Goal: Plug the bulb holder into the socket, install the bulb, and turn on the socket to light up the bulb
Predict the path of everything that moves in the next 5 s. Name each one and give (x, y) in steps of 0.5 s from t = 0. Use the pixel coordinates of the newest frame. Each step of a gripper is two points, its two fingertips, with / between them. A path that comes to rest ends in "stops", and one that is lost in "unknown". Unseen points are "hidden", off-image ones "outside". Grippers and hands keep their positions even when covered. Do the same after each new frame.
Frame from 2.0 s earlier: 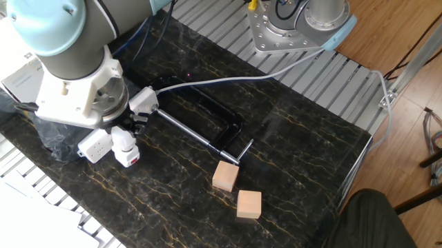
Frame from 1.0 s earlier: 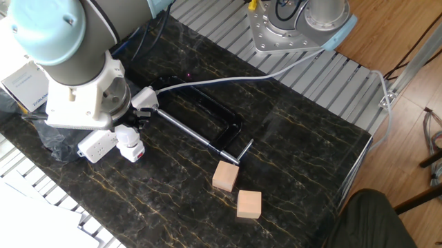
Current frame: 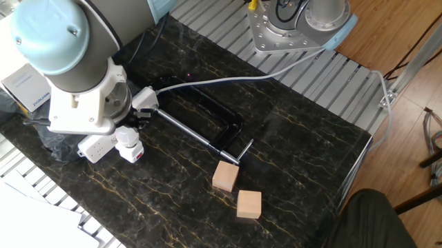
gripper: (127, 128)/(126, 128) (126, 127)/(125, 127) (128, 128)/(128, 128) (127, 128)/(127, 128) (126, 128)/(126, 128) (124, 128)/(124, 128) (122, 127)/(121, 127) (121, 129)/(120, 129) stops

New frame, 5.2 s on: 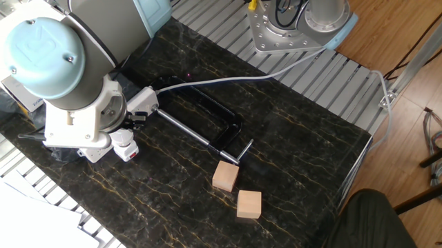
gripper: (126, 127)/(116, 127) (129, 130)/(110, 130) (132, 130)/(105, 131) (133, 130)/(105, 131) (135, 128)/(106, 130) (133, 130)/(119, 131) (140, 152)/(140, 152) (150, 172)/(150, 172) (145, 169)/(145, 169) (138, 163)/(137, 163) (138, 156)/(137, 156)

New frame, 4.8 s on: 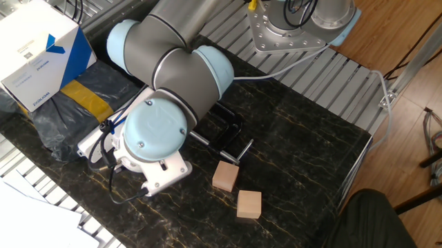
gripper: (137, 159)/(137, 159) (137, 155)/(136, 155) (136, 152)/(135, 152) (130, 148)/(130, 149) (130, 145)/(129, 145) (128, 143)/(127, 143) (134, 146)/(134, 146) (141, 152)/(141, 152) (142, 149)/(134, 153) (140, 125)/(113, 141) (126, 107)/(95, 132)

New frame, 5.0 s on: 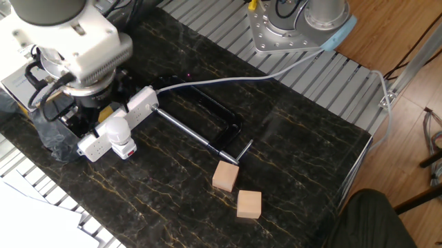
gripper: (126, 107)/(94, 132) (126, 110)/(98, 134) (135, 111)/(107, 135) (133, 113)/(107, 136) (131, 118)/(107, 138) (130, 120)/(107, 139) (128, 121)/(106, 139) (126, 123)/(106, 139) (123, 127)/(111, 135) (117, 130)/(117, 131) (117, 131)/(116, 131)

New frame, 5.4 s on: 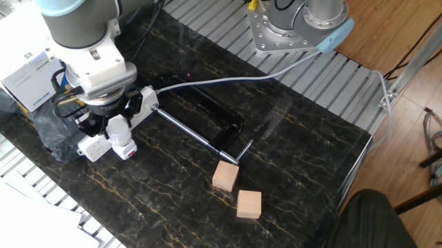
gripper: (119, 131)/(119, 131) (121, 129)/(121, 129) (122, 129)/(122, 129) (125, 127)/(124, 127) (127, 127)/(126, 127) (133, 124)/(124, 125) (141, 122)/(115, 125) (141, 122)/(107, 127) (132, 126)/(117, 129) (142, 149)/(142, 150) (144, 164)/(144, 164)

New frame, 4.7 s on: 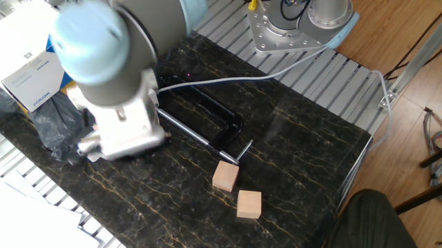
gripper: (148, 156)/(148, 156) (143, 166)/(142, 166) (138, 164)/(138, 164) (134, 157)/(133, 157) (129, 151)/(129, 151) (132, 147)/(131, 148) (127, 144)/(127, 144) (133, 148)/(132, 148) (141, 151)/(141, 151) (149, 143)/(149, 143) (163, 123)/(162, 123)

